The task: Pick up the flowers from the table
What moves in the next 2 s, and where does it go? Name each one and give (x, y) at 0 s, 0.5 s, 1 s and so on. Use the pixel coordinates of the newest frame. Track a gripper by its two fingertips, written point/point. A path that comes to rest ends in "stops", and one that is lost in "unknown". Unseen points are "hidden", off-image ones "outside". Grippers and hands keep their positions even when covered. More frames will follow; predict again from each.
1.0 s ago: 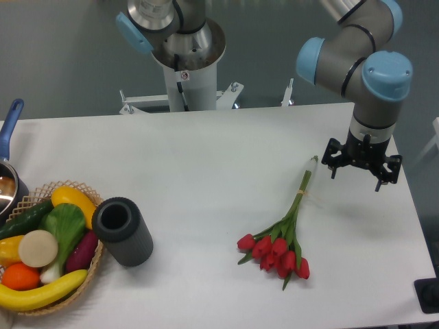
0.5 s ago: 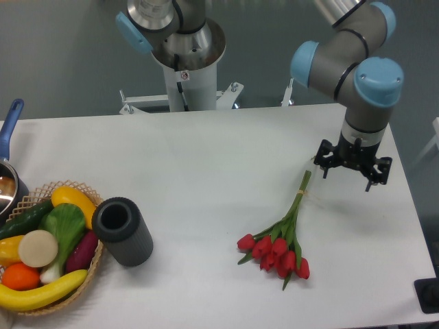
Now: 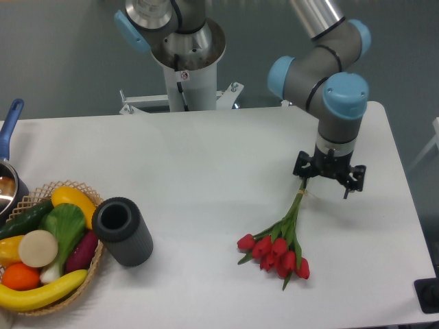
gripper: (343, 194)/(306, 185) (323, 208)/(288, 196) (309, 217)/(275, 204) (311, 224)/(278, 211) (292, 223)/(292, 223)

